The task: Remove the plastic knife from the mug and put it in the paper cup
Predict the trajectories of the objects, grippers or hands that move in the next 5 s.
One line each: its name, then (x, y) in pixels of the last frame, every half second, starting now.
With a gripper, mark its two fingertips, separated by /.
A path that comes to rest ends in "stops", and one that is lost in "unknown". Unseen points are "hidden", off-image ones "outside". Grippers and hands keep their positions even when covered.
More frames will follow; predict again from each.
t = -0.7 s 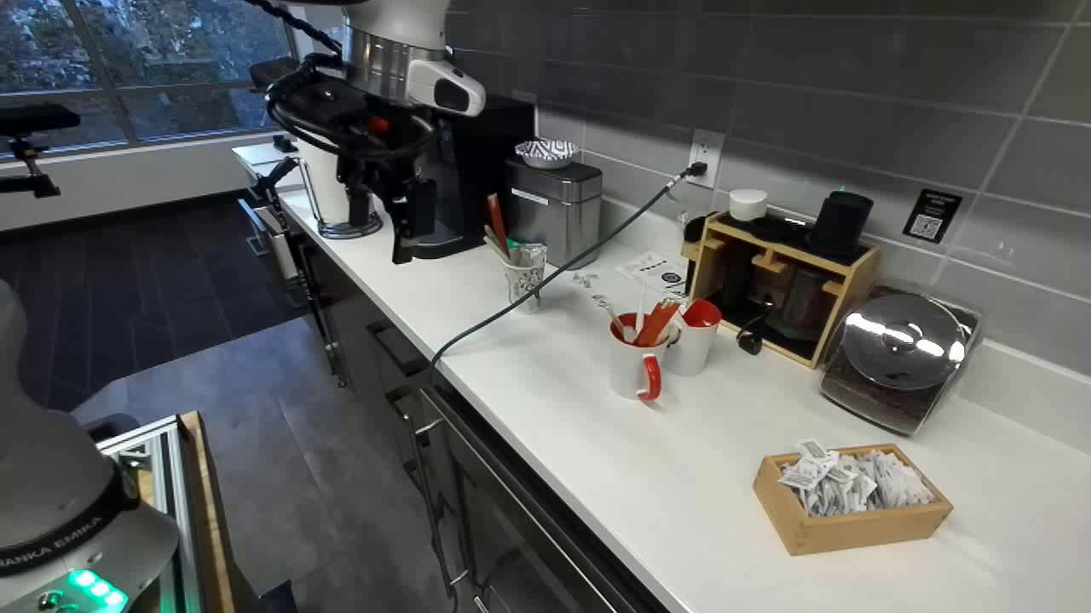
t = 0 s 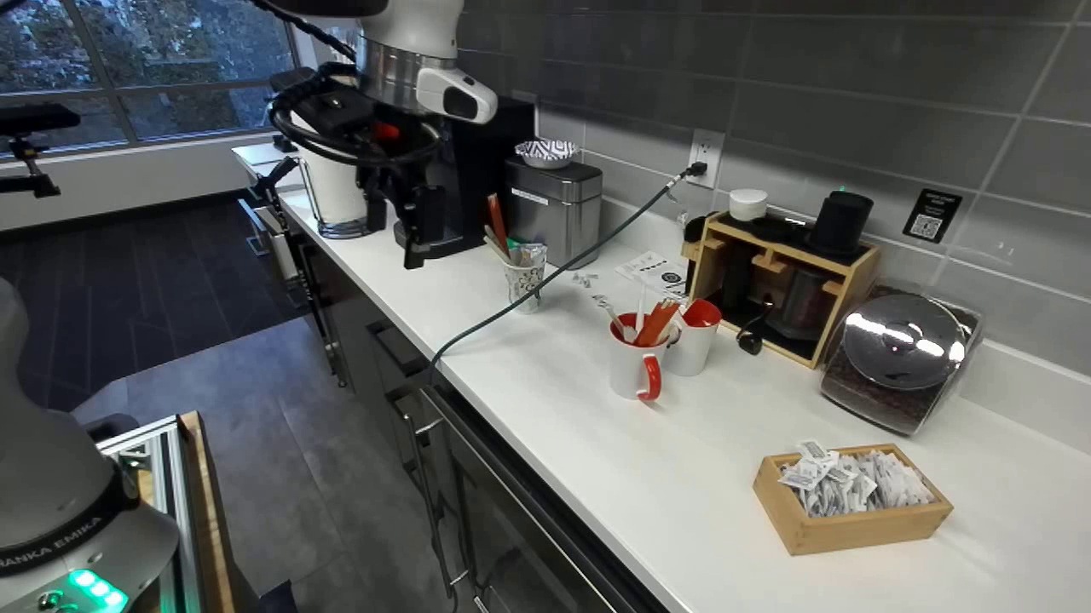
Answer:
beige plastic knife: (626, 339) (626, 339) (626, 339) (626, 339) (626, 339) (626, 339) (626, 339) (626, 339) (627, 340) (630, 336) (637, 307)
gripper: (414, 268)/(378, 234) (501, 326)/(484, 289) (529, 310)/(525, 268) (532, 306)/(544, 269) (555, 310)/(584, 283) (563, 312)/(598, 292) (572, 315)/(605, 294) (595, 317)/(628, 291) (607, 326)/(623, 311) (618, 319)/(619, 317) (630, 297)/(632, 295)

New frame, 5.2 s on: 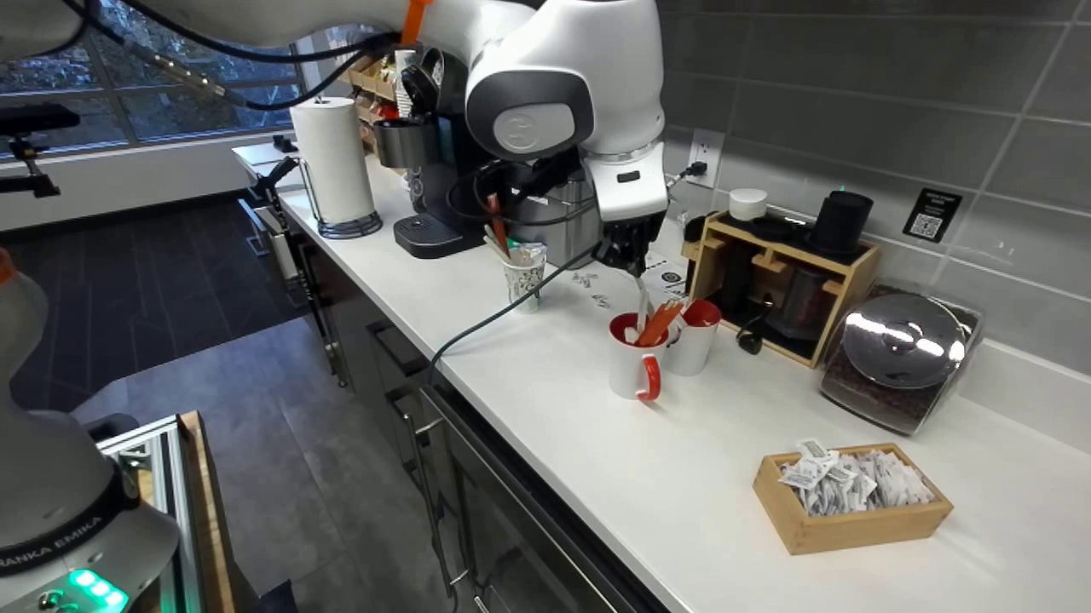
beige plastic knife: (641, 289) (614, 214) (561, 205) (523, 201) (516, 203) (509, 223) (517, 232) (517, 237) (514, 244) (511, 251) (510, 255)
gripper: (635, 276)/(637, 273) (614, 208)/(615, 206) (537, 178)/(538, 175) (525, 191)/(525, 189) (514, 187)/(513, 186) (505, 205)/(505, 203) (517, 210)/(517, 208) (515, 212)/(515, 211) (514, 224)/(514, 223) (506, 240)/(506, 238) (512, 236)/(513, 223)

